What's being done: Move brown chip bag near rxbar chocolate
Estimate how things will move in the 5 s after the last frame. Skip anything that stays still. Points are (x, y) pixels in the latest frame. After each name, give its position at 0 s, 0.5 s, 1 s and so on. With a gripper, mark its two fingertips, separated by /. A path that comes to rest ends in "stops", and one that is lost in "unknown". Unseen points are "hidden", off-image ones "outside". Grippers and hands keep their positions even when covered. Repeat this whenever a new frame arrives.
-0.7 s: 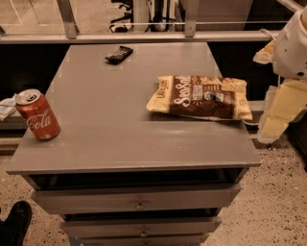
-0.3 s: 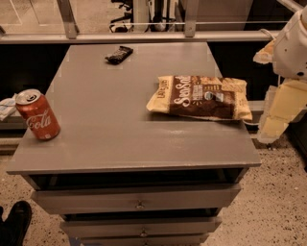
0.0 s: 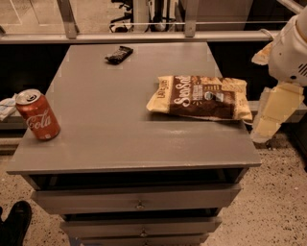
brown chip bag: (200, 98) (200, 98) (200, 98) (200, 97) (200, 96) (202, 90) (207, 81) (210, 75) (206, 58) (199, 38) (187, 36)
robot gripper with yellow fingers: (257, 139)/(253, 61) (232, 132)/(241, 64) (212, 125)/(226, 68) (198, 116)/(211, 74) (192, 101)/(200, 82) (194, 89)/(200, 77) (199, 76)/(204, 66) (203, 69)/(207, 59) (200, 52)/(204, 43) (194, 32)/(198, 24) (183, 30)/(186, 23)

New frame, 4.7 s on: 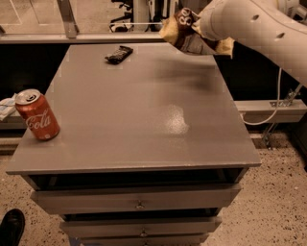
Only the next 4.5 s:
brown chip bag: (196, 34) (183, 37) (170, 40) (160, 44) (160, 47) stops
robot gripper with yellow fingers: (192, 27)/(196, 20) (178, 31)/(182, 24) (164, 35)/(168, 28) (154, 40)/(158, 33) (153, 46)/(158, 35) (154, 53)/(163, 32) (154, 58)/(169, 25) (154, 62)/(176, 17) (153, 66)/(182, 8) (171, 66)/(207, 12)

